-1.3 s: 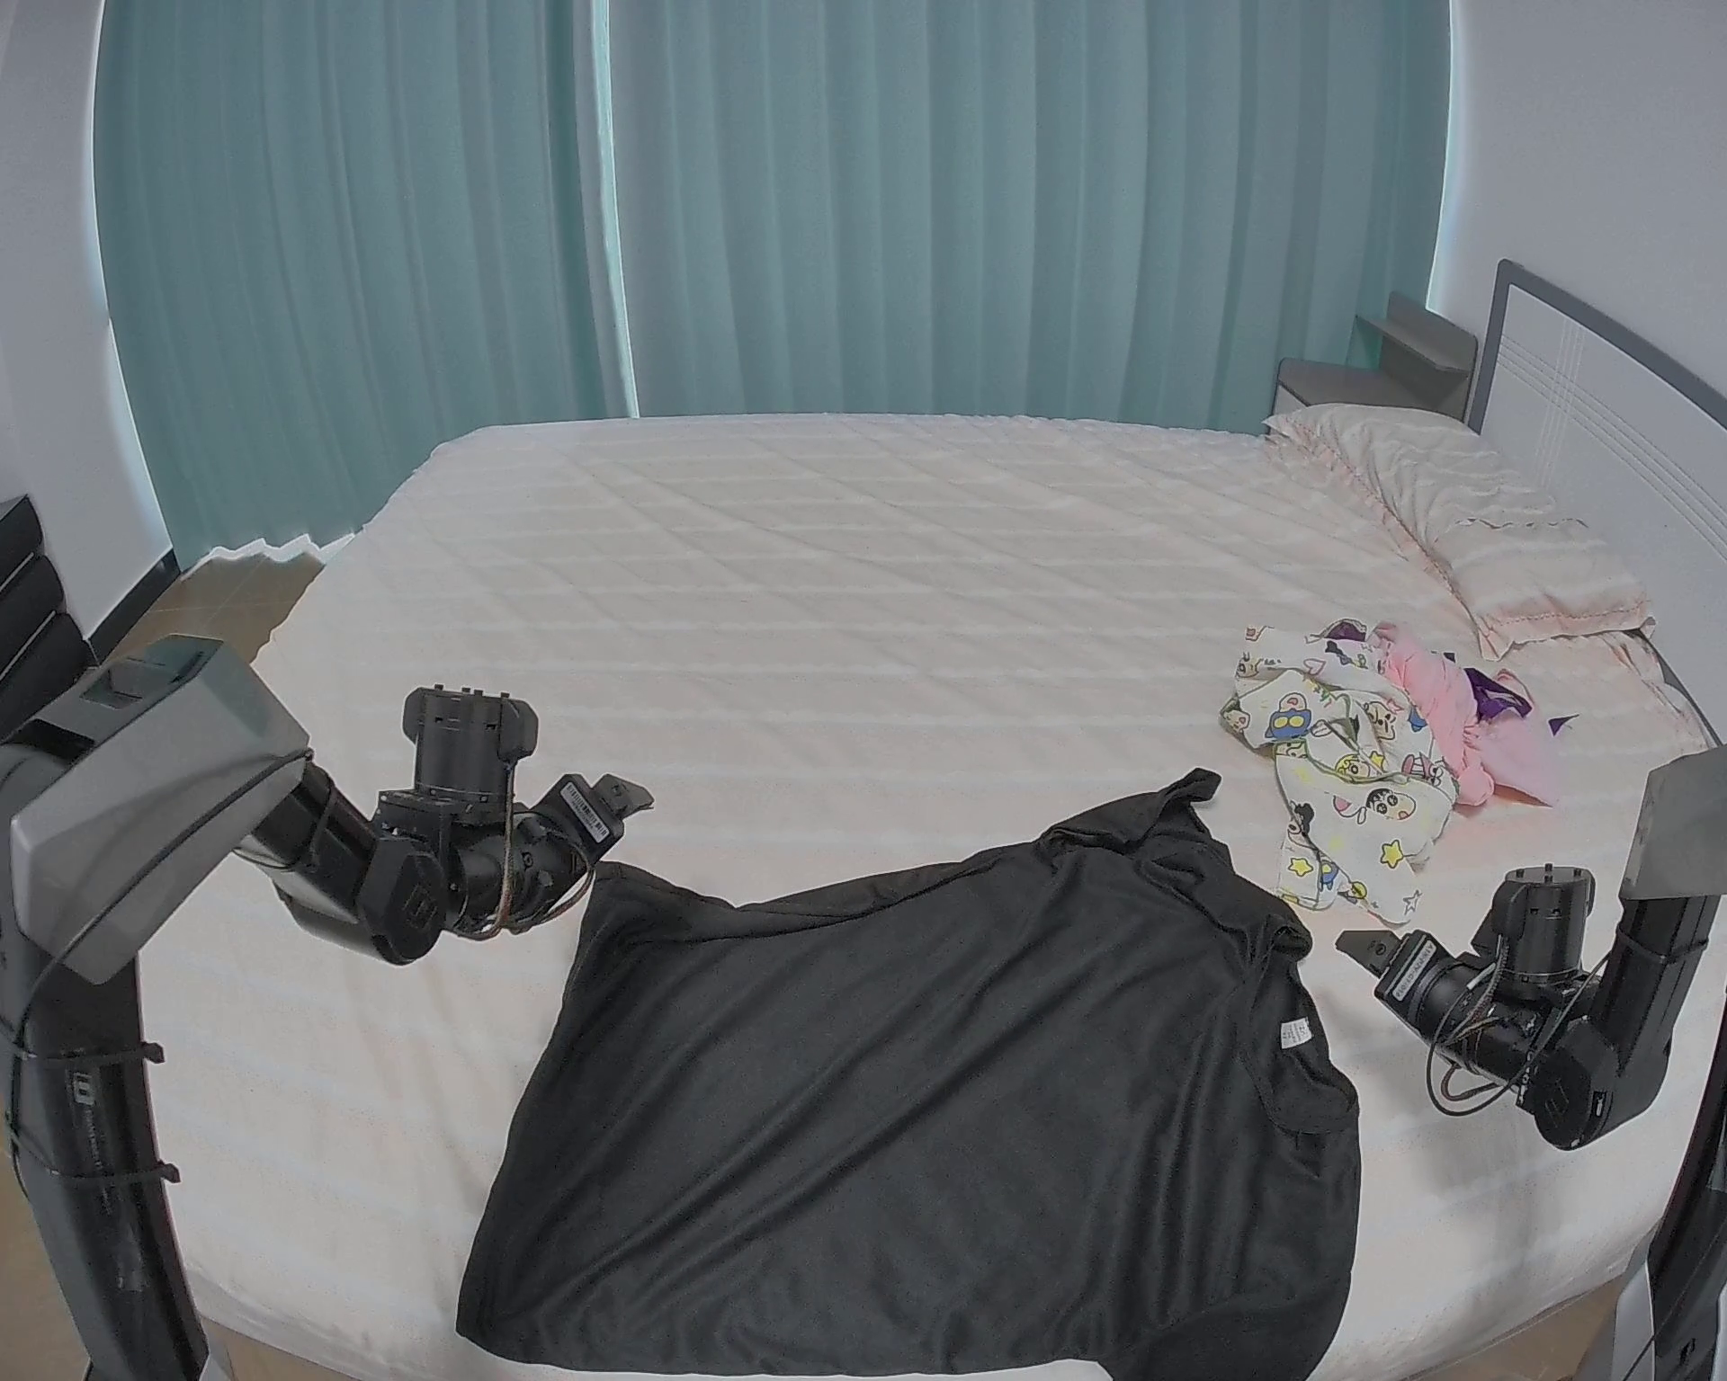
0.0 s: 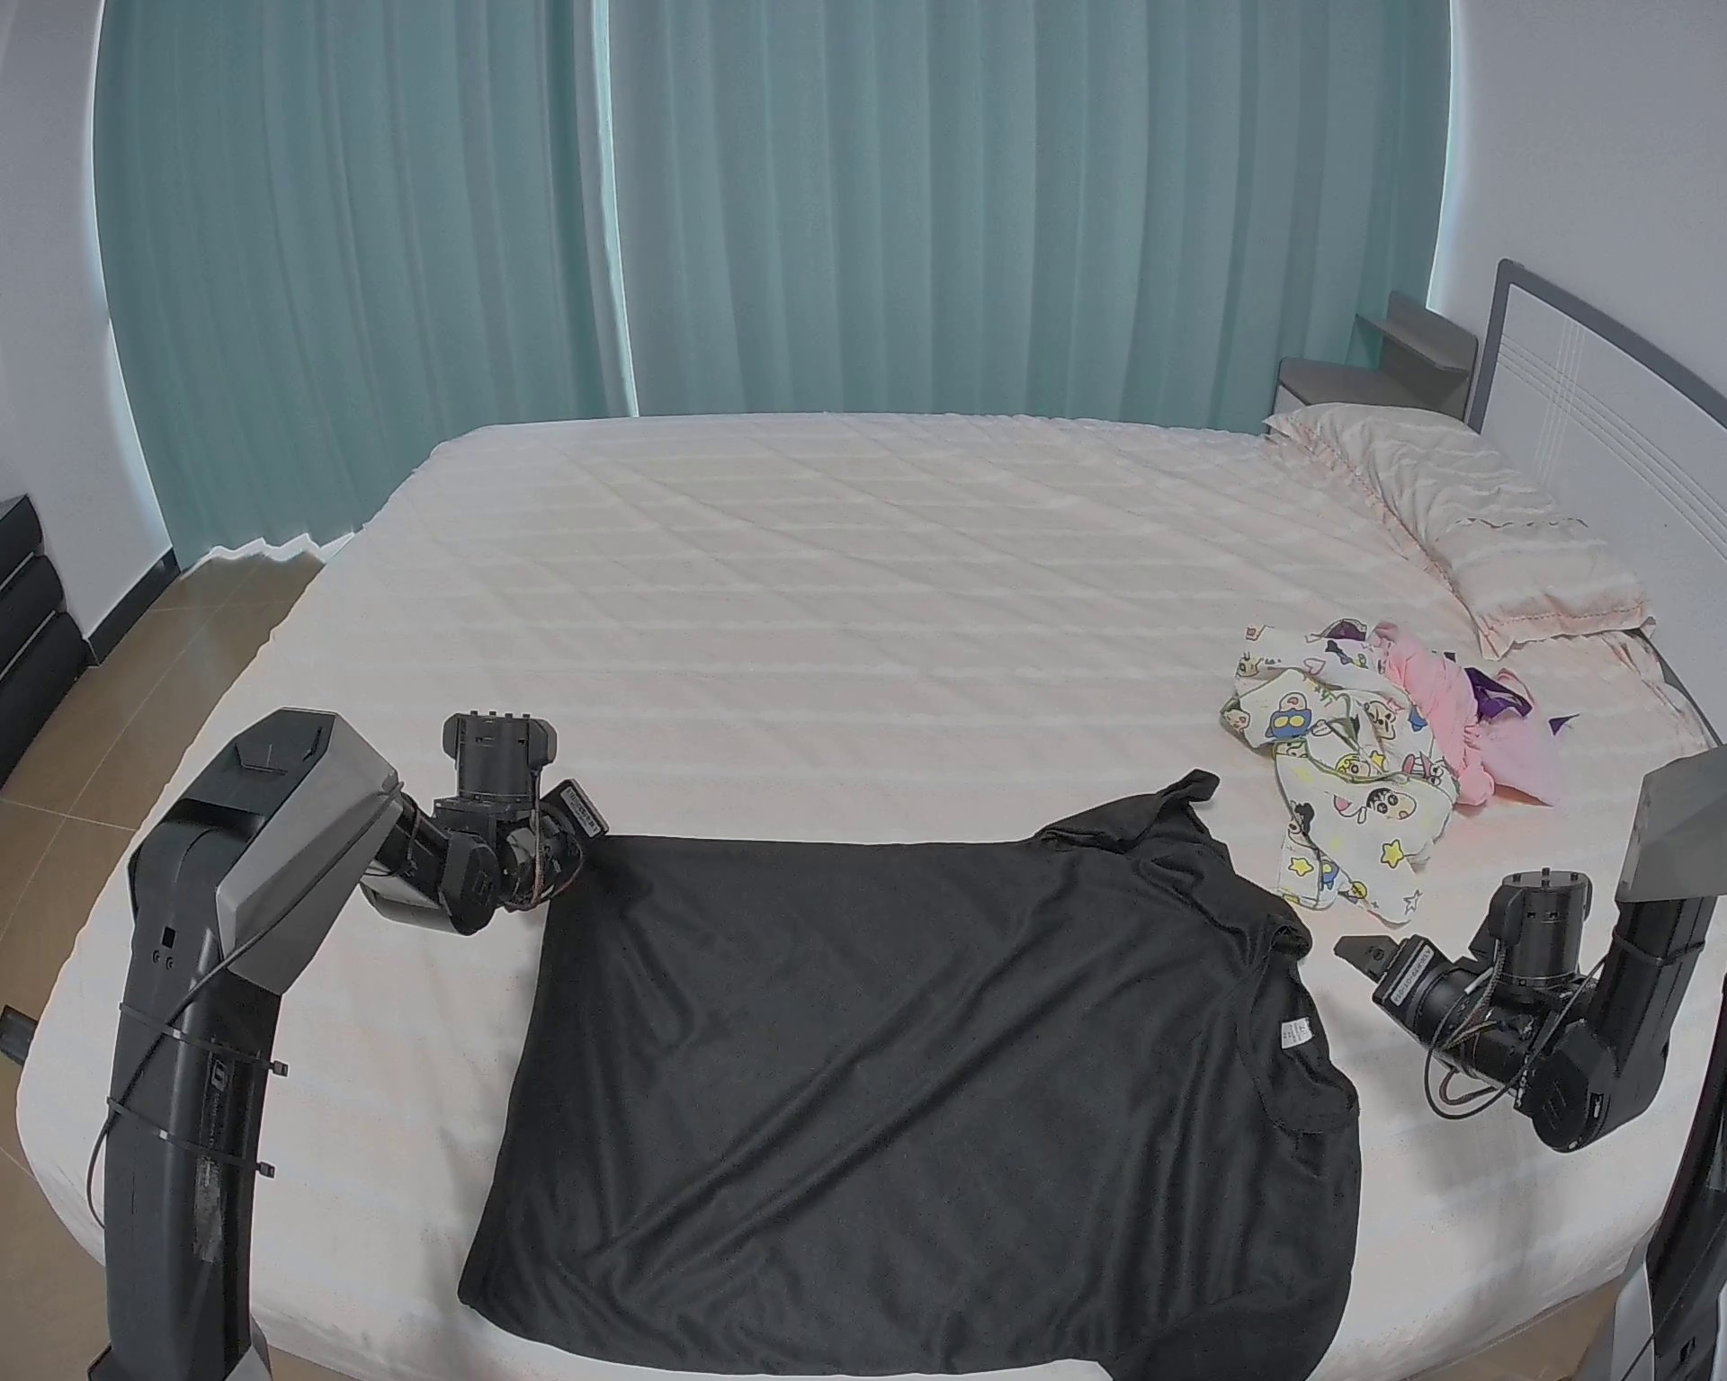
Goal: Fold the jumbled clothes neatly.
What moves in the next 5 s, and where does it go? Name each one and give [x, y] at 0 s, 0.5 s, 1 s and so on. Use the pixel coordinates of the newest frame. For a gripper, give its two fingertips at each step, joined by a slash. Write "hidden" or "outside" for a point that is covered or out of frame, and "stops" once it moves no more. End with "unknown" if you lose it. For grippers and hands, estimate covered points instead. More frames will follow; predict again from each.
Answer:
robot's left gripper: [565, 833]/[570, 829] [553, 838]/[559, 834] [509, 867]/[587, 806] [482, 932]/[560, 859] [502, 987]/[564, 888] [538, 1048]/[584, 936] stops
robot's right gripper: [1344, 944]/[1411, 1007] [1344, 945]/[1411, 1007] [1344, 940]/[1411, 1004] [1304, 874]/[1373, 939] [1201, 704]/[1258, 798] [1104, 751]/[1164, 840] [1103, 779]/[1136, 824] [1117, 757]/[1120, 762] [1114, 722]/[1177, 803] [1127, 761]/[1161, 801] [1142, 727]/[1145, 732]

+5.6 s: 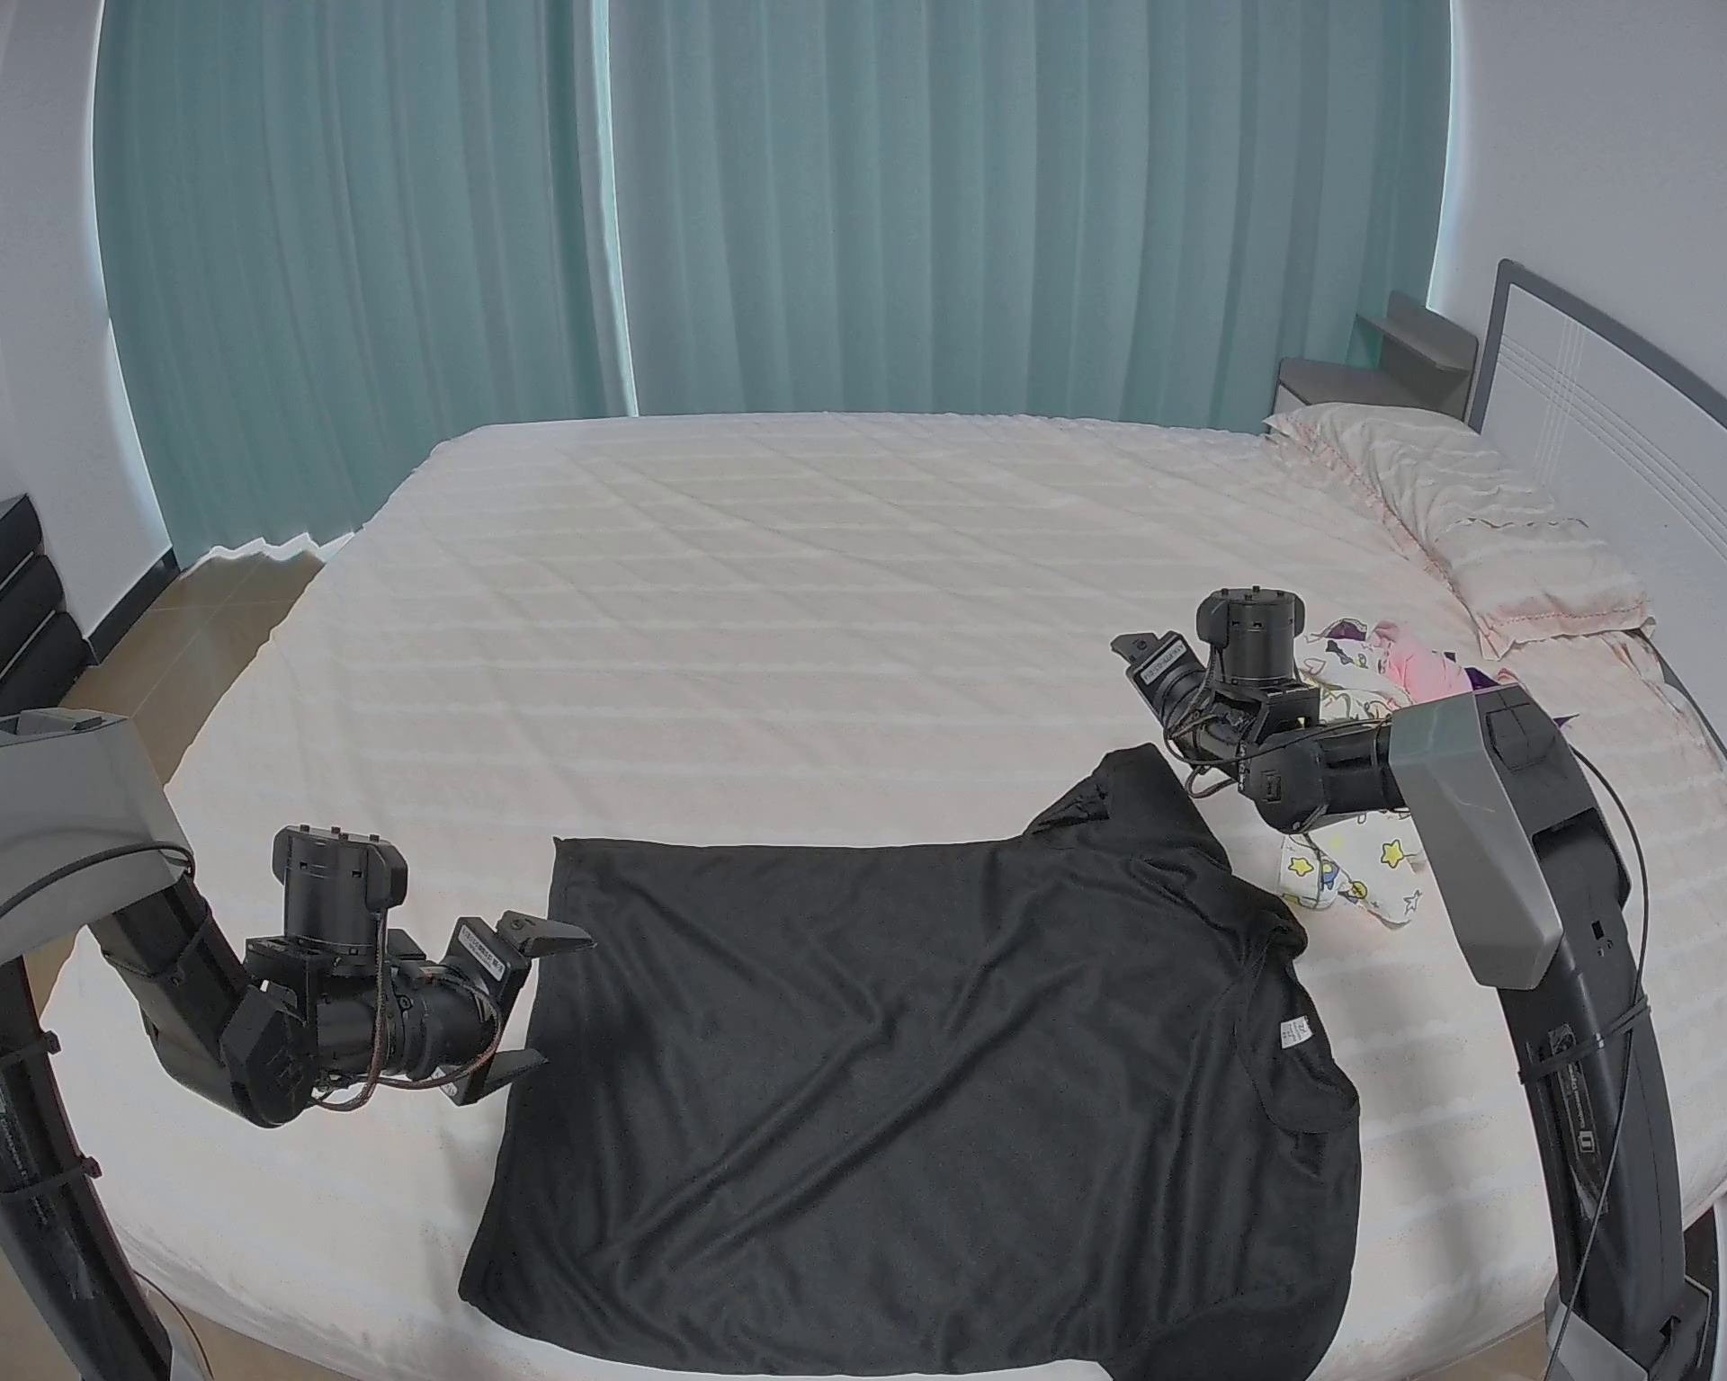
robot's right gripper: [1124, 647]/[1171, 715] [1119, 686]/[1181, 763] [1061, 765]/[1131, 837] [1046, 743]/[1111, 817] [1055, 625]/[1105, 709] [1145, 709]/[1213, 773] [1152, 761]/[1223, 814] [1179, 806]/[1191, 815] [1214, 752]/[1217, 754] [1195, 744]/[1231, 772] [1215, 761]/[1287, 814]

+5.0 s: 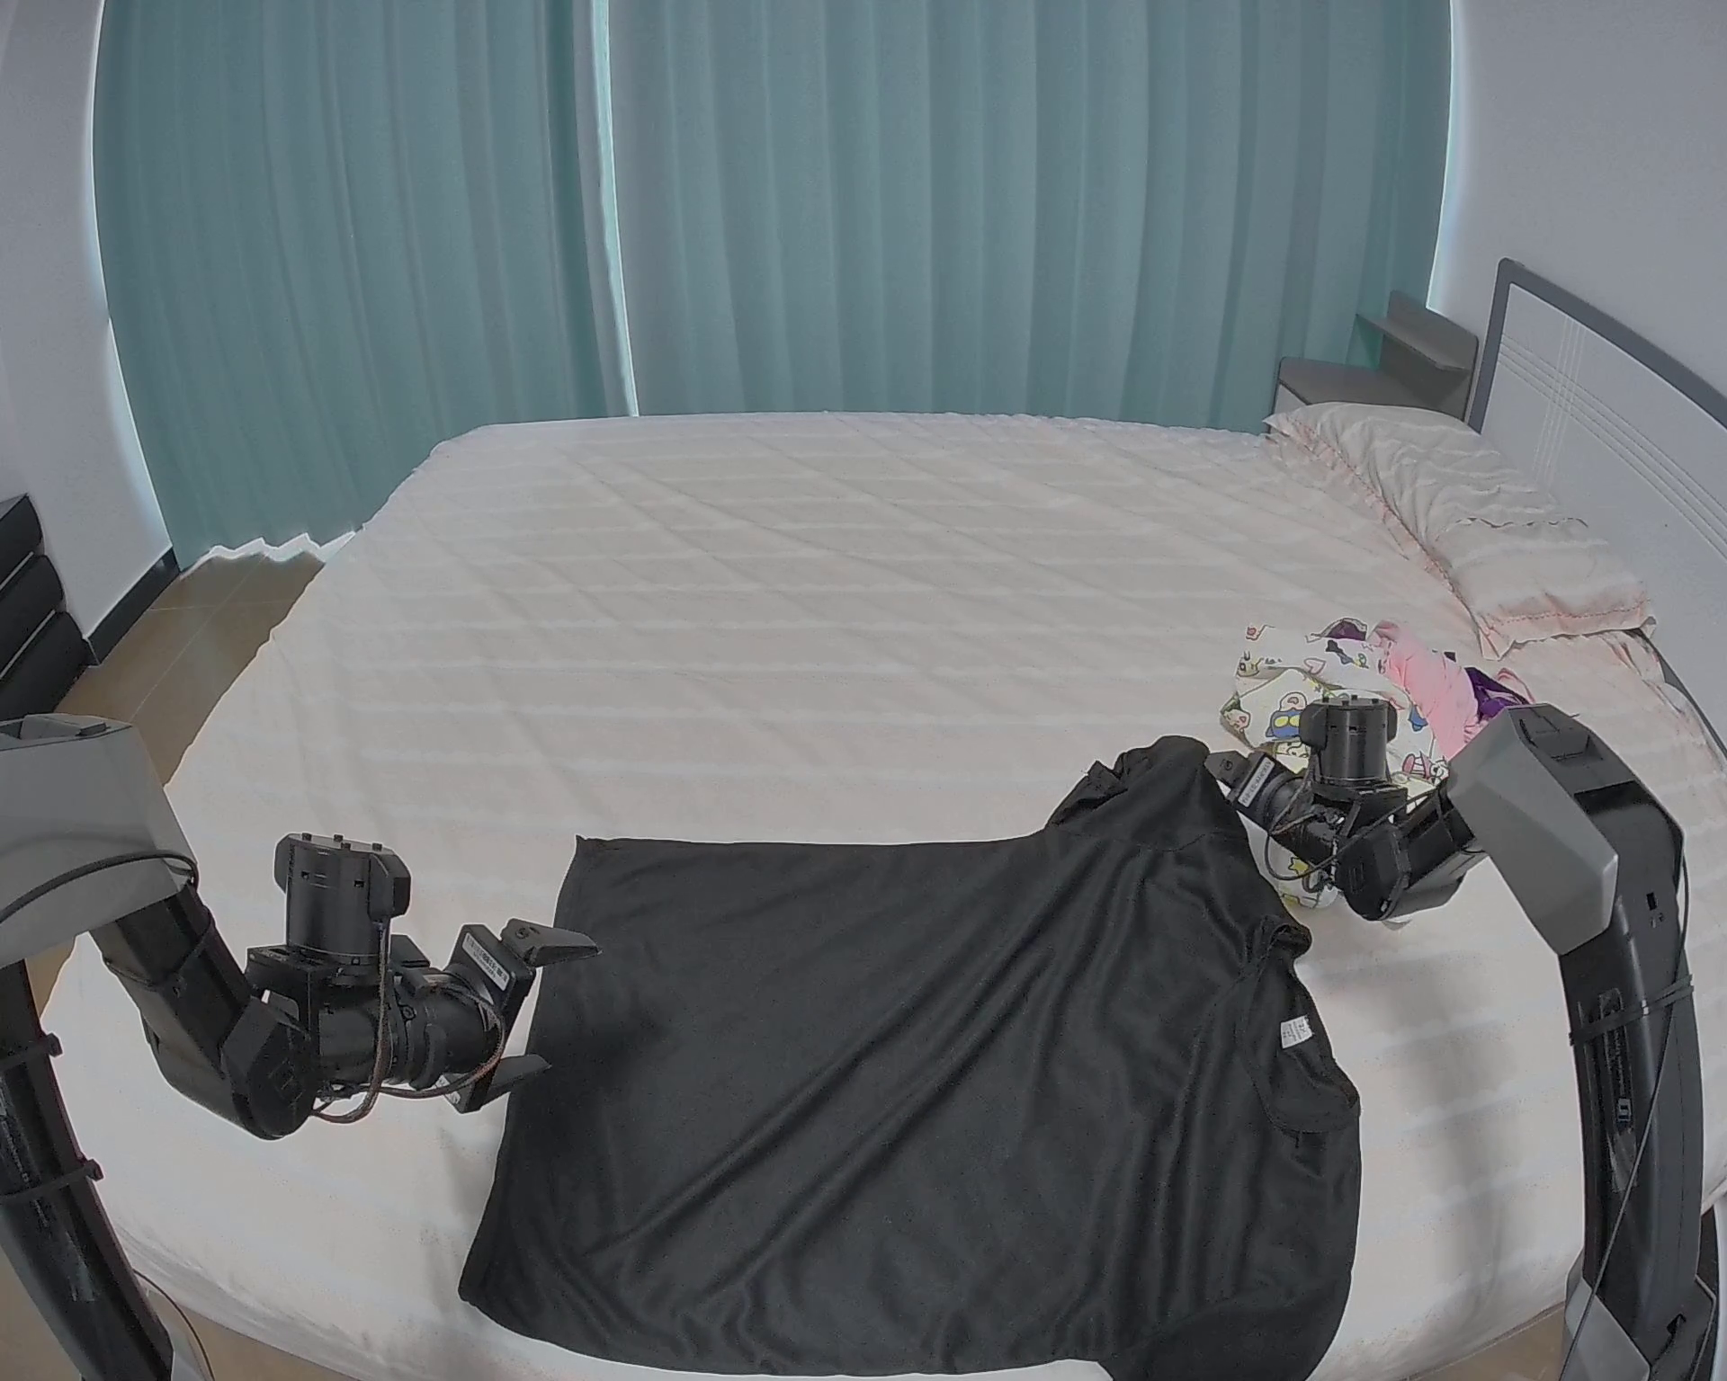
black T-shirt: [942, 1092] [942, 1055] [958, 974] [958, 968] [957, 963] [955, 964] stops
robot's left gripper: [542, 1060]/[592, 950] [550, 1102]/[604, 995] [508, 1175]/[585, 1086] [502, 1164]/[590, 1090] [511, 1132]/[541, 1111] [484, 1150]/[489, 1147] [490, 1136]/[495, 1132] [494, 1152]/[499, 1149] stops
robot's right gripper: [1215, 761]/[1287, 814] [1284, 826]/[1360, 885] [1333, 911]/[1393, 995] [1322, 951]/[1379, 1036] [1313, 980]/[1379, 1053] [1299, 1023]/[1371, 1082] [1269, 1046]/[1341, 1095] [1283, 1054]/[1296, 1061] [1291, 982]/[1295, 984] [1267, 966]/[1338, 1003] [1274, 1055]/[1341, 1094]

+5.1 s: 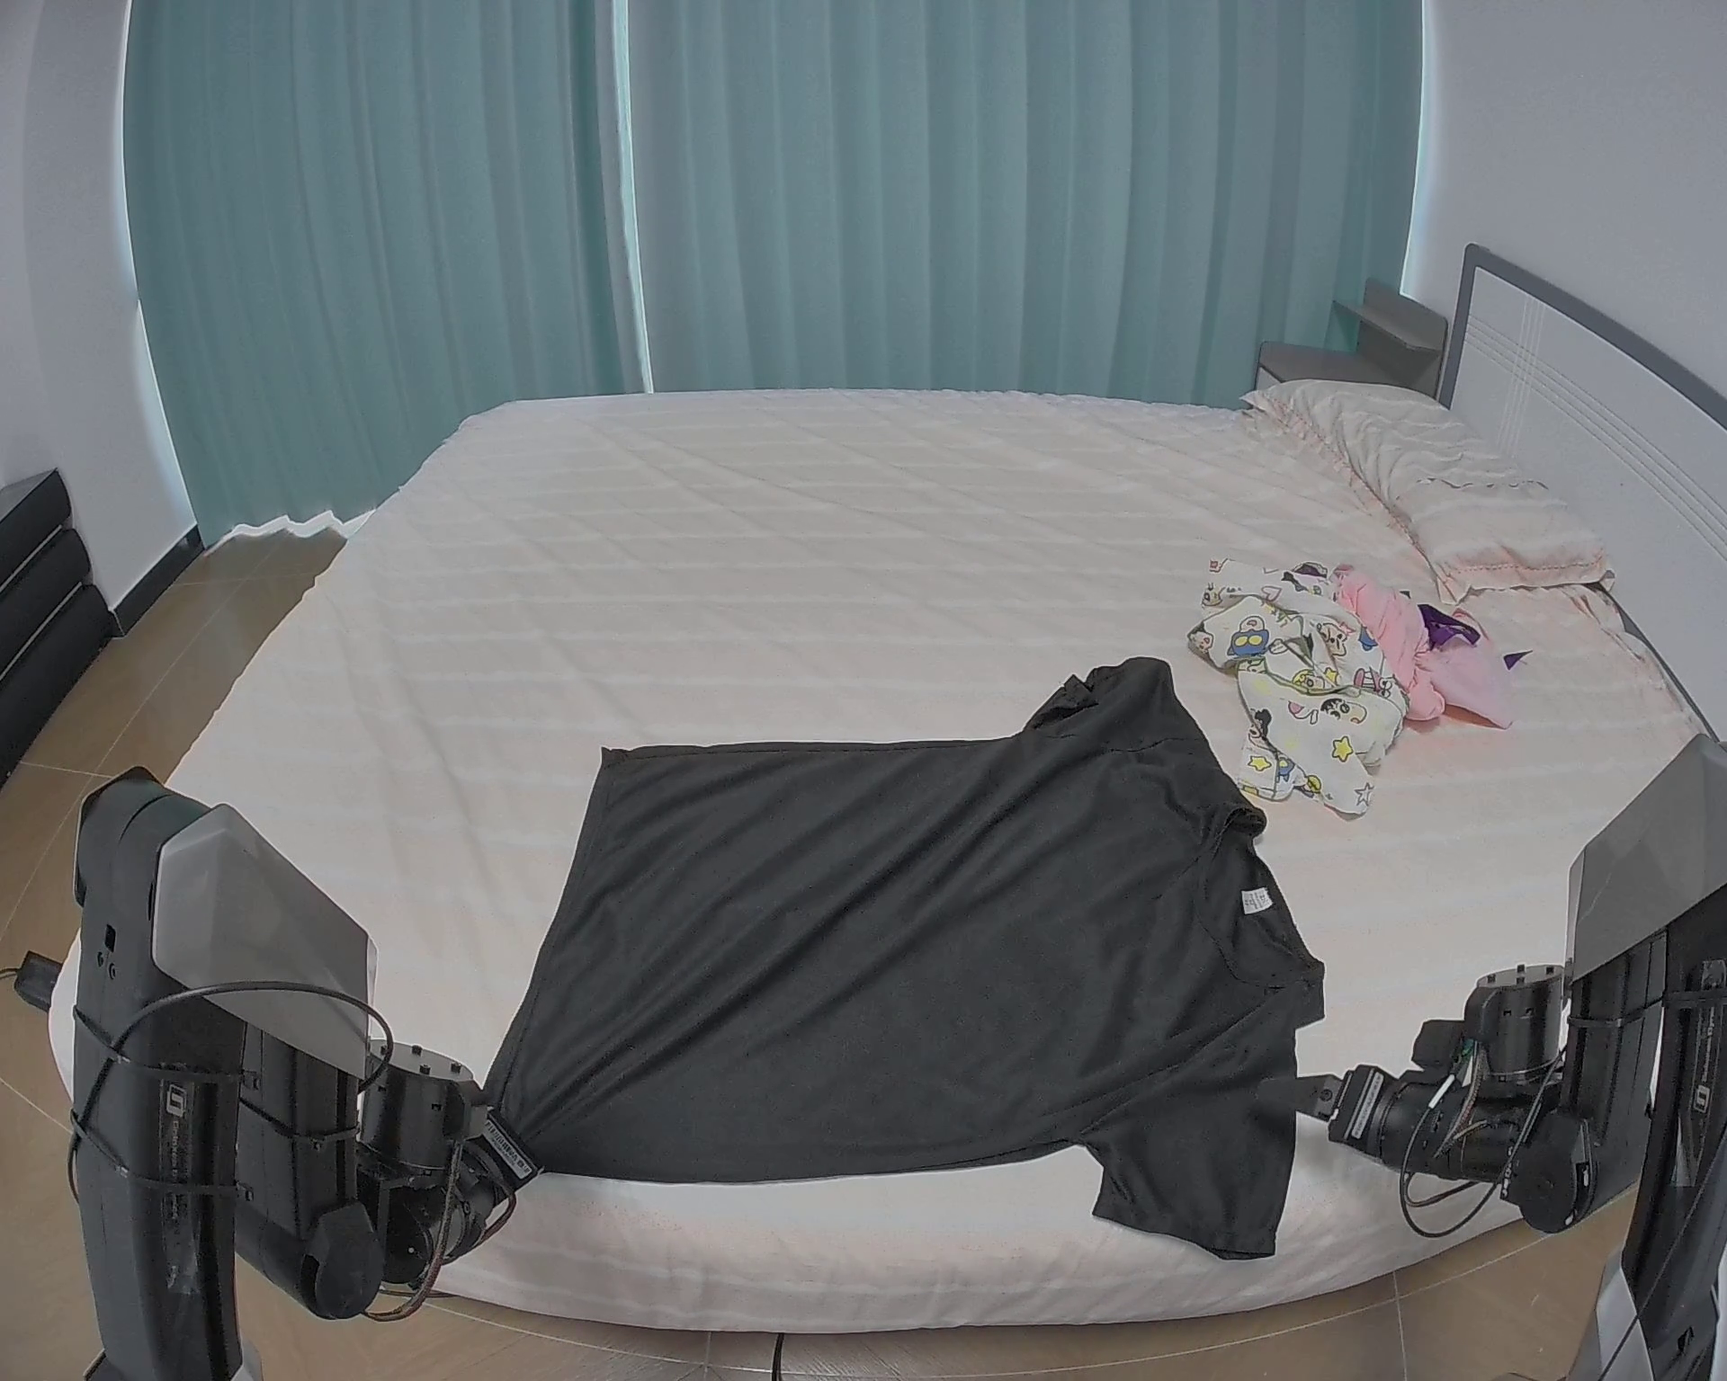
black T-shirt: [944, 958] [944, 958] [944, 958] [947, 964] [949, 970] [947, 985] [941, 1015] [934, 1049] [927, 1040] [917, 996] [917, 970]
robot's left gripper: [495, 1155]/[500, 1151] [495, 1156]/[500, 1152] [495, 1157]/[500, 1153] [496, 1158]/[501, 1154] [495, 1151]/[500, 1147] [479, 1174]/[485, 1171] [482, 1240]/[489, 1239] [489, 1301]/[497, 1301] [511, 1289]/[518, 1288] [493, 1212]/[500, 1211] [478, 1117]/[485, 1115]
robot's right gripper: [1265, 1085]/[1334, 1121] [1222, 1185]/[1305, 1205] [1190, 1213]/[1282, 1224] [1236, 1238]/[1241, 1238] [1296, 1271]/[1301, 1270] [1339, 1265]/[1345, 1264] [1356, 1279]/[1362, 1277] [1377, 1284]/[1382, 1282] [1384, 1245]/[1390, 1243] [1391, 1081]/[1397, 1081] [1370, 987]/[1376, 987]

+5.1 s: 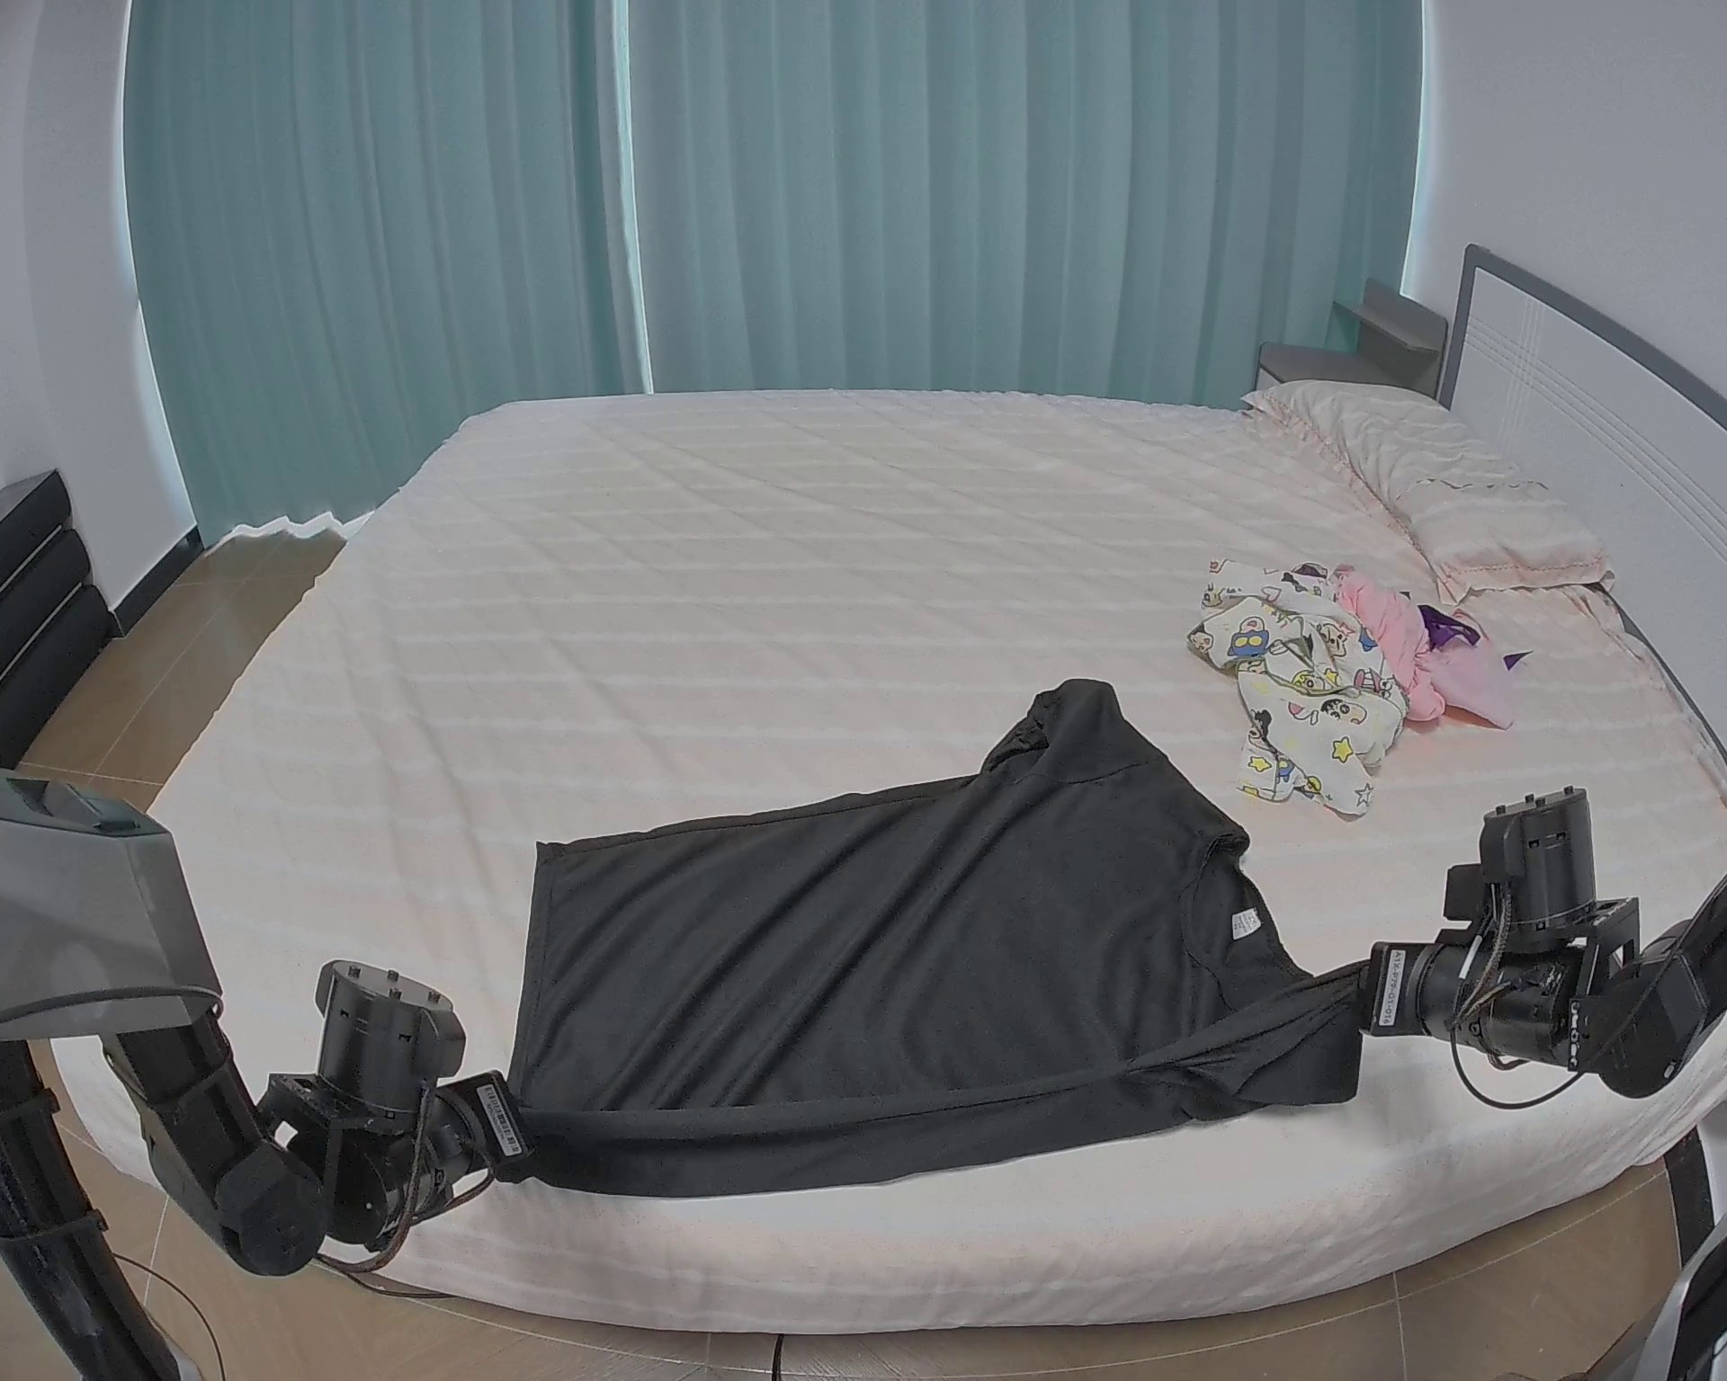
robot's left gripper: [478, 1107]/[485, 1105] [475, 1115]/[482, 1114] [473, 1079]/[480, 1076] [481, 1052]/[488, 1048] [504, 1023]/[510, 1020] [518, 1011]/[524, 1007] [485, 1018]/[559, 976] [436, 1055]/[530, 990] [425, 1120]/[512, 1045] [437, 1131]/[521, 1051] [443, 1119]/[522, 1034]
robot's right gripper: [1367, 973]/[1373, 973] [1364, 948]/[1370, 948] [1364, 934]/[1370, 934] [1340, 908]/[1347, 909] [1314, 885]/[1320, 885] [1300, 884]/[1306, 885] [1286, 880]/[1291, 881] [1269, 905]/[1274, 907] [1282, 1000]/[1334, 1009] [1278, 978]/[1374, 1023] [1271, 981]/[1354, 1042]

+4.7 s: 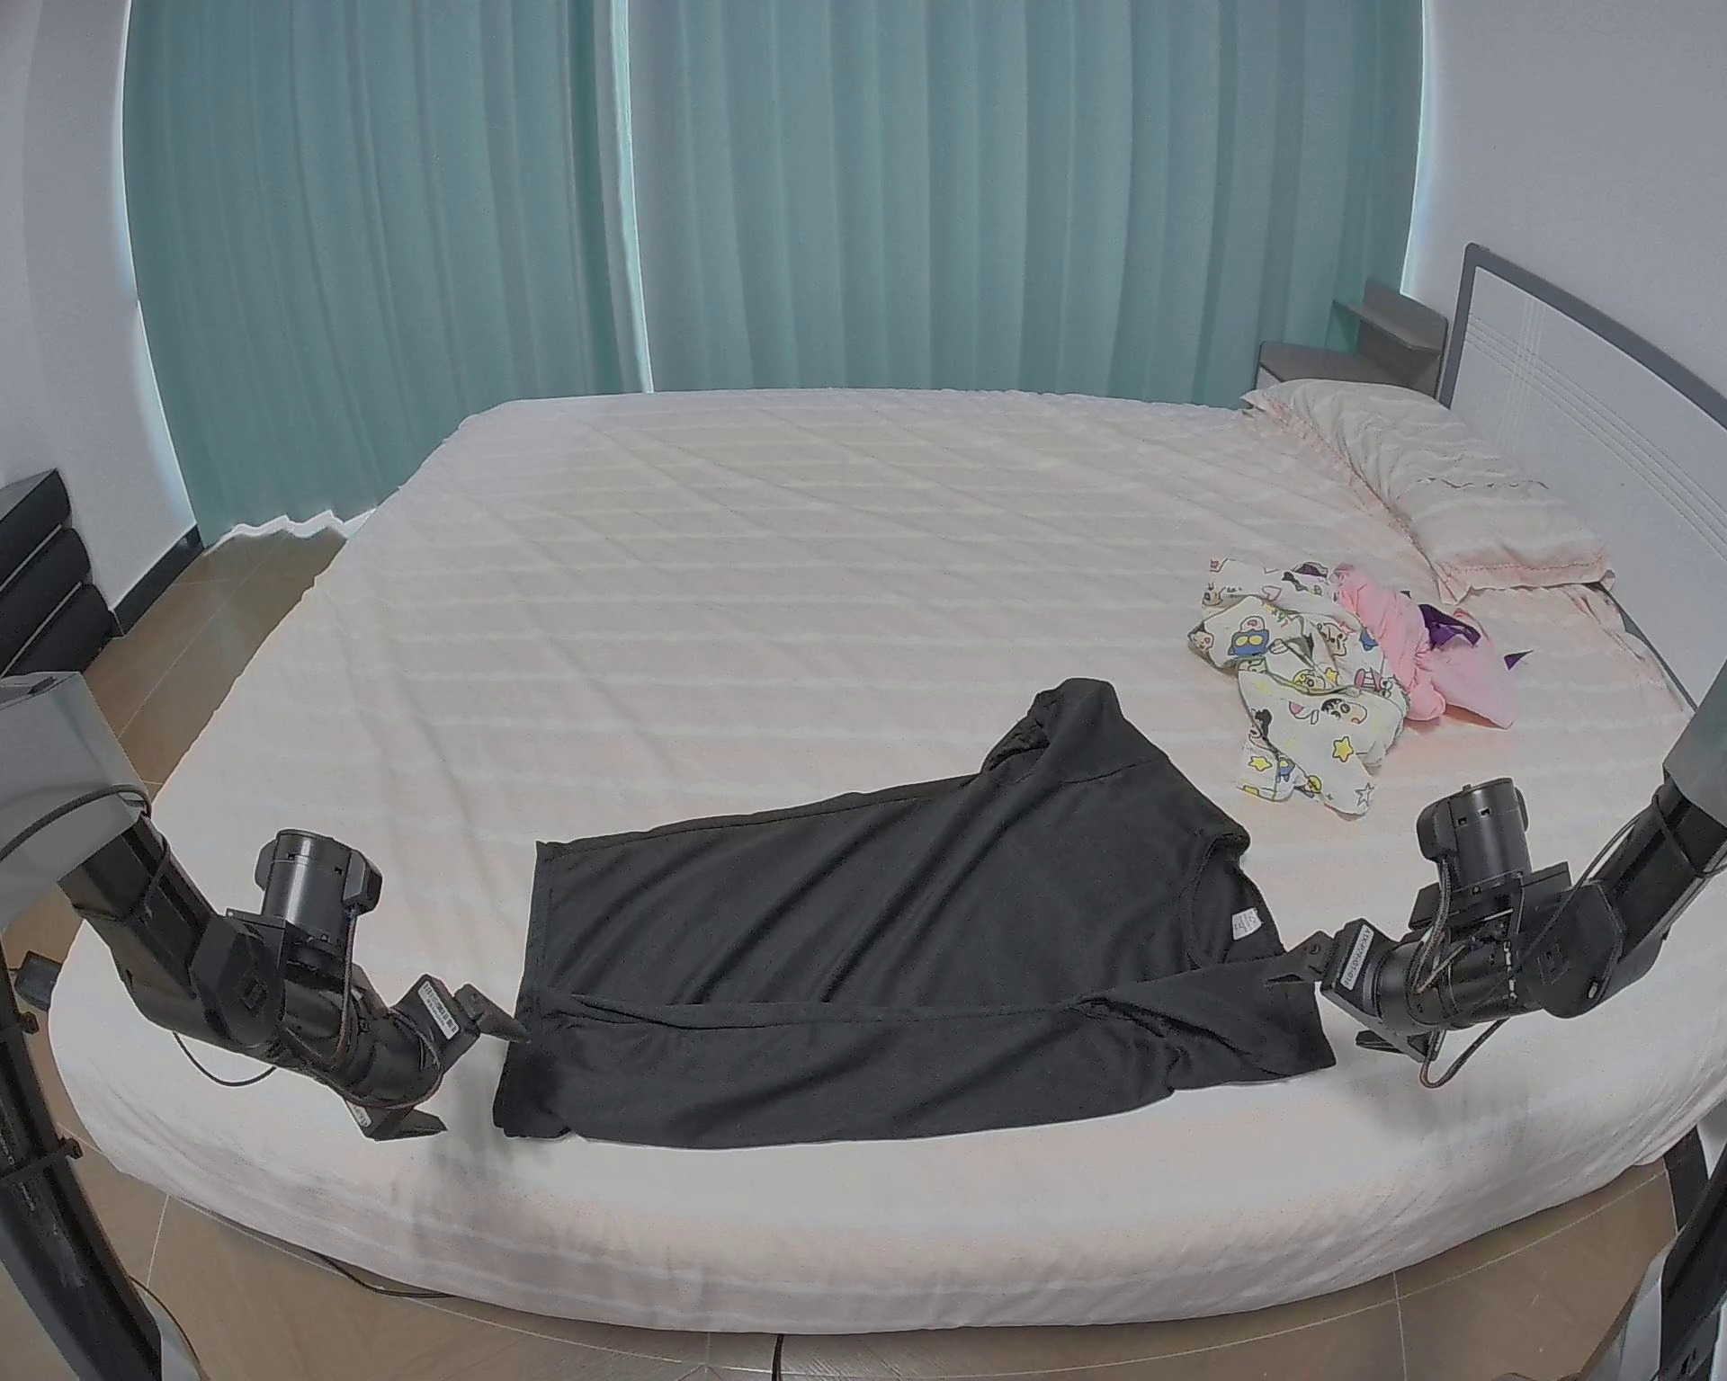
black T-shirt: [915, 949] [915, 995] [917, 1009] stops
robot's left gripper: [440, 1122]/[520, 1038] [451, 1128]/[533, 1047] [476, 1150]/[574, 1115] [497, 1175]/[532, 1166] [497, 1198]/[503, 1197] [442, 1170]/[543, 1134] [499, 1076]/[586, 1016] [500, 1086]/[589, 1034] [522, 1068]/[532, 1063] [508, 1062]/[513, 1059] [507, 1058]/[512, 1054]
robot's right gripper: [1273, 976]/[1361, 1036] [1269, 993]/[1353, 1053] [1268, 1000]/[1353, 1058] [1269, 1001]/[1354, 1056] [1269, 1004]/[1356, 1057] [1271, 1002]/[1357, 1056] [1271, 997]/[1357, 1052] [1262, 1008]/[1350, 1060] [1264, 1008]/[1352, 1057] [1277, 971]/[1361, 1023] [1240, 986]/[1324, 1010]

